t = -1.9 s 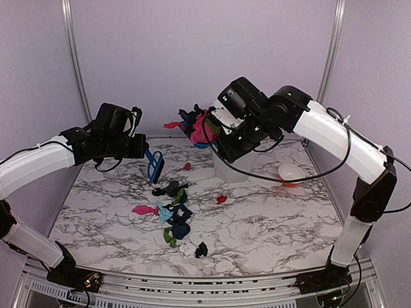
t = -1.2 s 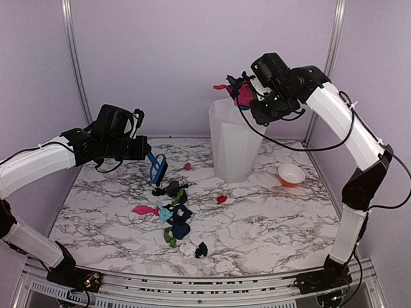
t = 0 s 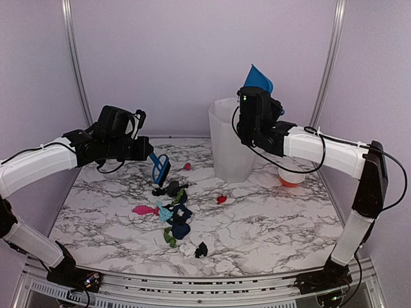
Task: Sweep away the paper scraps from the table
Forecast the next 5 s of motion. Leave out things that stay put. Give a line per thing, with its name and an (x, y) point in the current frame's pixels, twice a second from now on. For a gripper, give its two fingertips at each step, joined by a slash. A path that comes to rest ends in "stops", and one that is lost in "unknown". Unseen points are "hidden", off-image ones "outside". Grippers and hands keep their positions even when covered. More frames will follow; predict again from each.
blue hand brush: (158, 166) (160, 166) (166, 159) (177, 150) (173, 168) (186, 172) (211, 189) (196, 191) (152, 180) (131, 195) (160, 207)
blue dustpan: (261, 85) (265, 78) (255, 76) (254, 124) (254, 184) (257, 192) (260, 195) (246, 235) (233, 275) (210, 266) (197, 248)
light blue paper scrap: (164, 213) (164, 213) (164, 213) (164, 213) (164, 213) (164, 214) (164, 214) (164, 214) (164, 214) (164, 214) (173, 210)
green paper scrap: (170, 237) (170, 237) (170, 237) (170, 237) (170, 237) (170, 237) (170, 237) (170, 237) (170, 237) (169, 237) (159, 235)
white paper scrap: (187, 249) (187, 249) (187, 249) (187, 249) (187, 249) (187, 249) (187, 249) (187, 249) (187, 249) (183, 247) (172, 237)
black paper scrap: (201, 250) (201, 250) (201, 250) (201, 250) (201, 250) (201, 250) (201, 250) (201, 250) (201, 250) (197, 246) (185, 232)
dark grey paper scrap: (174, 189) (174, 189) (174, 189) (174, 189) (174, 189) (181, 189) hidden (184, 189) stops
small red paper scrap: (222, 200) (222, 200) (222, 200) (222, 200) (222, 200) (222, 200) (220, 200) (205, 202) (199, 203) (199, 203) hidden
small pink paper scrap: (187, 166) (187, 166) (187, 166) (187, 166) hidden (174, 190) hidden (174, 190) (174, 190) (174, 190) hidden
robot's left gripper: (151, 149)/(152, 149) (152, 149)/(153, 149) (155, 145)/(156, 145) (164, 136)/(165, 135) (161, 163)/(162, 163) (166, 166)/(167, 165) (205, 179)/(206, 179) (182, 180)/(183, 180) (143, 161)/(144, 161) (137, 179)/(138, 179) (167, 193)/(168, 194)
robot's right gripper: (275, 108)/(278, 104) (281, 101)/(283, 97) (271, 94)/(276, 91) (267, 150)/(272, 148) (264, 218)/(268, 216) (264, 213)/(268, 212) (269, 215)/(273, 214) (259, 254)/(263, 251) (256, 292)/(260, 288) (232, 280)/(235, 277) (218, 257)/(222, 254)

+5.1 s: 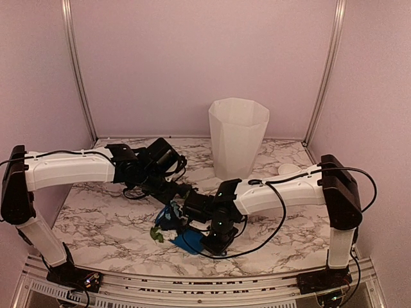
blue hand brush: (168, 210) (169, 205) (169, 172) (152, 154) (133, 158) (138, 162) (143, 166) (146, 168) (153, 165) (167, 163) (178, 175)
blue dustpan: (193, 243) (189, 231) (188, 210) (190, 193) (190, 138) (217, 115) (243, 93) (259, 75) (256, 76) (247, 106) (237, 159)
large pink paper scrap: hidden (173, 215) (177, 189) (181, 172) (186, 123) hidden hidden hidden hidden hidden hidden
light blue paper scrap: (175, 209) hidden hidden (190, 172) hidden hidden hidden hidden hidden hidden hidden
large navy paper scrap: (171, 222) (171, 229) (175, 208) (178, 191) (180, 141) hidden hidden hidden hidden hidden hidden
white paper scrap: (169, 235) hidden (163, 201) (167, 186) (170, 135) hidden hidden hidden hidden hidden hidden
black paper scrap: (182, 228) (182, 227) (186, 206) (190, 188) (193, 138) hidden hidden hidden hidden hidden hidden
robot's left gripper: (171, 195)/(172, 195) (172, 187)/(173, 188) (166, 151)/(167, 152) (139, 129)/(140, 129) (125, 142)/(126, 142) (136, 149)/(137, 149) (138, 150)/(139, 150) (138, 151)/(139, 150) (142, 150)/(143, 150) (167, 133)/(168, 134) (190, 160)/(191, 160)
robot's right gripper: (214, 253)/(217, 250) (205, 244)/(209, 240) (204, 224)/(208, 220) (207, 212)/(211, 209) (213, 152)/(218, 149) (261, 111)/(265, 109) (270, 112)/(272, 108) (275, 100)/(278, 96) (272, 84)/(276, 81) (267, 148)/(271, 145) (266, 227)/(269, 225)

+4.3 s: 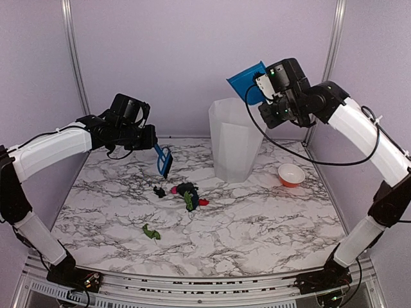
blue hand brush: (162, 158) (173, 170) (184, 181) (188, 188) (157, 191) (146, 209) (160, 210) (162, 208) (151, 235) (170, 238) (176, 220)
blue dustpan: (252, 85) (241, 138) (230, 191) (218, 230) (208, 227) (209, 228) (213, 230) (219, 233) stops
green paper scrap: (152, 233) (152, 233) (152, 233) (152, 233) (152, 233) (160, 233) (172, 233) (178, 231) (178, 231) (179, 227) (180, 221)
green paper scrap: (188, 201) (191, 205) (194, 209) (195, 212) (190, 211) (189, 211) (189, 211) (189, 211) (189, 211) (189, 211) (189, 204)
dark grey paper scrap: (185, 189) (187, 194) (188, 199) (188, 202) (186, 200) (186, 200) (187, 199) (188, 198) (188, 198) (188, 198) (189, 192)
small navy paper scrap: (194, 201) (197, 205) (200, 209) (200, 212) (196, 210) (195, 210) (195, 210) (195, 210) (195, 210) (195, 210) (196, 205)
small pink paper scrap: (174, 190) (174, 194) (174, 198) (173, 201) (173, 201) (173, 201) (173, 201) hidden (175, 195) stops
robot's left gripper: (155, 141)/(156, 141) (181, 155)/(182, 156) (197, 170)/(198, 171) (195, 176)/(196, 177) (158, 164)/(159, 165) (123, 204)/(124, 204) (157, 191)/(158, 191) (150, 185)/(150, 185) (139, 226)/(140, 226) (160, 221)/(161, 221) (166, 201)/(167, 201)
robot's right gripper: (266, 112)/(271, 110) (266, 209)/(270, 207) (259, 239)/(262, 236) (236, 244)/(239, 241) (228, 240)/(231, 237) (229, 241)/(232, 238) (235, 246)/(238, 243) (239, 248)/(242, 245) stops

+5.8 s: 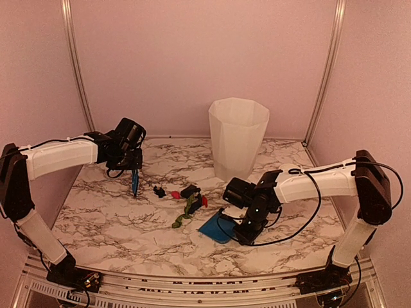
blue hand brush: (135, 178) (170, 180) (198, 191) (200, 191) (193, 176) (175, 157) (158, 155) (157, 164) (156, 168) stops
blue dustpan: (221, 228) (215, 222) (212, 219) (212, 214) (214, 201) (208, 180) (206, 124) (239, 92) (253, 85) (253, 75) (245, 71)
green paper scrap: (180, 221) (180, 221) (180, 221) (181, 218) (184, 209) stops
green paper scrap: (189, 203) (191, 204) (198, 209) (206, 211) (209, 200) (205, 178) (206, 128) (225, 99) hidden hidden hidden
small black paper scrap: (159, 192) (168, 196) (181, 203) stops
dark grey paper scrap: (189, 191) (193, 192) (204, 197) (210, 201) (214, 187) (211, 164) (211, 114) (230, 86) hidden hidden hidden
small navy paper scrap: (196, 205) (197, 205) (205, 209) (215, 211) (218, 200) (216, 179) (215, 130) (234, 101) hidden hidden hidden
small red paper scrap: (204, 201) (206, 201) (210, 201) hidden hidden hidden (225, 130) hidden (257, 92) hidden hidden
small pink paper scrap: (175, 195) (179, 198) (192, 207) (198, 208) (199, 198) (195, 175) (193, 122) (213, 94) hidden hidden hidden
robot's left gripper: (132, 162)/(133, 162) (174, 165)/(175, 165) (202, 178)/(203, 179) (201, 177)/(201, 177) (189, 157)/(190, 158) (161, 133)/(162, 133) (150, 140)/(151, 140) (149, 145)/(150, 145) (147, 151)/(148, 151) stops
robot's right gripper: (241, 243)/(244, 240) (235, 237)/(238, 234) (232, 233)/(235, 230) (230, 229)/(233, 226) (232, 218)/(235, 215) (226, 203)/(229, 200) (226, 146)/(230, 144) (260, 111)/(264, 108) (264, 105)/(267, 102) (268, 99)/(270, 96) (263, 86)/(268, 83)

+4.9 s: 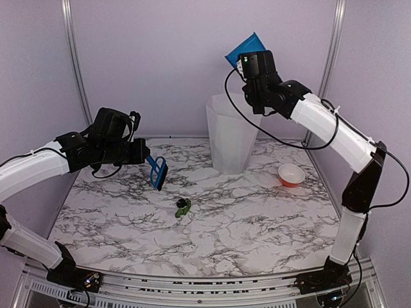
blue hand brush: (156, 169) (158, 172) (164, 182) (170, 191) (185, 195) (192, 195) (180, 178) (156, 158) (156, 167) (154, 171) (153, 171)
blue dustpan: (249, 56) (232, 132) (224, 204) (218, 234) (209, 231) (203, 226) (206, 207) (222, 150) (255, 81) (256, 73) (259, 64)
green paper scrap: (184, 209) (184, 209) (184, 209) (184, 210) (189, 215) (202, 226) (206, 206) (221, 157) (256, 89) hidden hidden
small black paper scrap: (182, 203) (182, 203) (182, 203) (183, 204) (190, 208) (204, 215) (209, 198) (218, 164) hidden hidden hidden
robot's left gripper: (147, 152)/(148, 152) (152, 155)/(153, 155) (164, 165)/(165, 165) (169, 173)/(170, 173) (187, 183)/(188, 183) (189, 177)/(190, 178) (173, 155)/(175, 155) (145, 144)/(146, 144) (147, 149)/(148, 149) (143, 154)/(144, 154) (143, 155)/(144, 155)
robot's right gripper: (264, 83)/(268, 81) (249, 151)/(253, 148) (249, 233)/(252, 230) (239, 248)/(242, 244) (228, 246)/(231, 243) (223, 242)/(226, 239) (224, 230)/(227, 227) (240, 169)/(245, 166) (267, 105)/(272, 104) (263, 99)/(266, 95) (273, 85)/(276, 82)

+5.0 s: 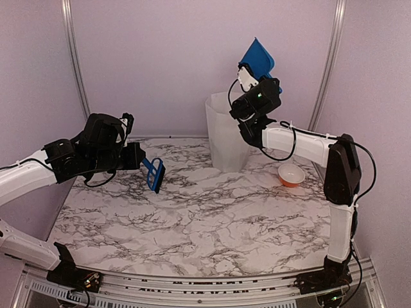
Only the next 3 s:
blue hand brush: (153, 171) (153, 171) (152, 172) (175, 181) (164, 208) stops
blue dustpan: (259, 64) (252, 59) (234, 115) (207, 206) (208, 210) stops
robot's left gripper: (143, 155)/(144, 155) (143, 154)/(144, 154) (142, 157)/(143, 156) (161, 167)/(163, 167) (147, 181)/(167, 172) (90, 176)/(111, 165) (63, 182)/(84, 172)
robot's right gripper: (273, 85)/(276, 82) (258, 84)/(262, 81) (244, 145)/(248, 143) (214, 227)/(229, 215) (249, 191)/(273, 185) (297, 170)/(321, 173) (303, 177)/(325, 178)

